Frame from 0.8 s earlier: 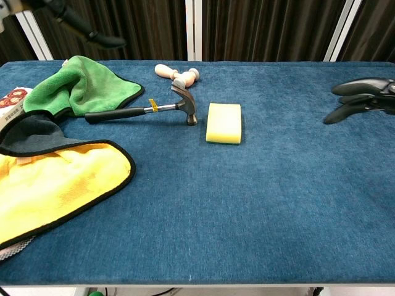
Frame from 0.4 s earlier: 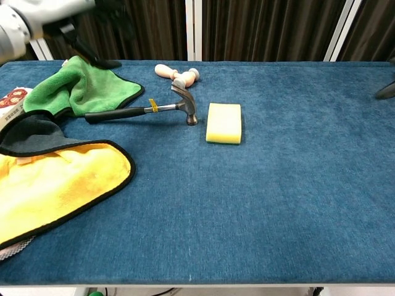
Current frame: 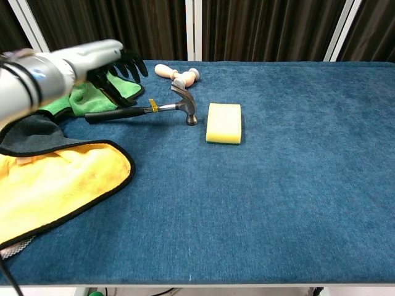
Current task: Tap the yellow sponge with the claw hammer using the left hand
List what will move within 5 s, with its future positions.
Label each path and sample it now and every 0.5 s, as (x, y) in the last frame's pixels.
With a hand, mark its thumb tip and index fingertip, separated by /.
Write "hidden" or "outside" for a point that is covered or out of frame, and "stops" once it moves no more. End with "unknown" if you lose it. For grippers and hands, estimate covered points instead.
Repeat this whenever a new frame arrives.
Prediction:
claw hammer with black handle: (147, 109) (147, 109) (147, 109) (147, 109) (146, 108) (145, 103) (153, 89) (171, 82) (186, 81) (186, 81) (180, 90)
left robot hand: (134, 104)/(147, 75) (153, 115)/(161, 94) (162, 118)/(167, 105) (162, 115)/(167, 112) (161, 112)/(166, 115) (159, 108)/(164, 112) (168, 93)/(172, 98) (187, 87)/(192, 91) (202, 86)/(208, 91) (201, 86)/(208, 91) (194, 96)/(201, 100)

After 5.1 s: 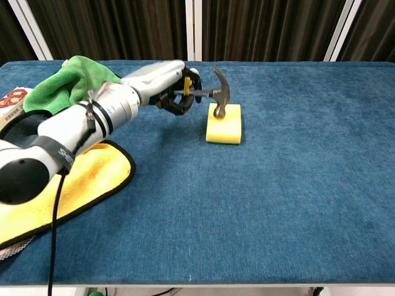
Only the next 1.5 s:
claw hammer with black handle: (178, 92) (178, 67) (138, 91) (128, 96)
left robot hand: (192, 98)/(199, 102) (194, 72)/(201, 76) (151, 96)/(157, 101) (122, 102)/(127, 61)

